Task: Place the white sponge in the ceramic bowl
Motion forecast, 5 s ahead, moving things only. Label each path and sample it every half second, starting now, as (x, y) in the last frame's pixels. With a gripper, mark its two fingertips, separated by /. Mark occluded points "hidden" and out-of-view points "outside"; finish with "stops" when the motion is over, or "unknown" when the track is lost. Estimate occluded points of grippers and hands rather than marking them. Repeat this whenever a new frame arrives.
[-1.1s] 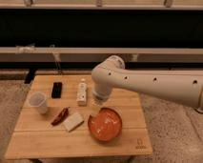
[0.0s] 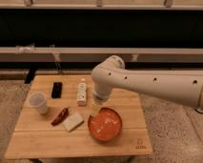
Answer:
white sponge: (73, 122) (73, 122) (73, 122) (73, 122) (73, 122) (73, 122) (73, 122) (73, 122) (73, 122) (72, 120) (71, 117)
robot's right gripper: (93, 115)/(99, 94) (93, 115)/(99, 94) (93, 115)/(99, 94) (80, 127)/(81, 102) (67, 139)/(64, 116) (66, 138)/(63, 117) (67, 137)/(64, 116) (70, 133)/(68, 114) (72, 132)/(71, 113) (74, 127)/(73, 117) (72, 118)/(72, 117)

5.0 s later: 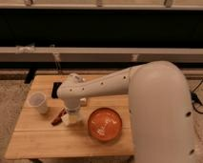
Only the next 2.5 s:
white sponge: (71, 117) (71, 107) (85, 108) (100, 115) (107, 119) (107, 121)
robot's right gripper: (72, 118)/(72, 117) (73, 108)/(73, 106) (87, 113)/(86, 101) (101, 126)/(102, 105) (105, 126)/(109, 106) (105, 125)/(109, 106)

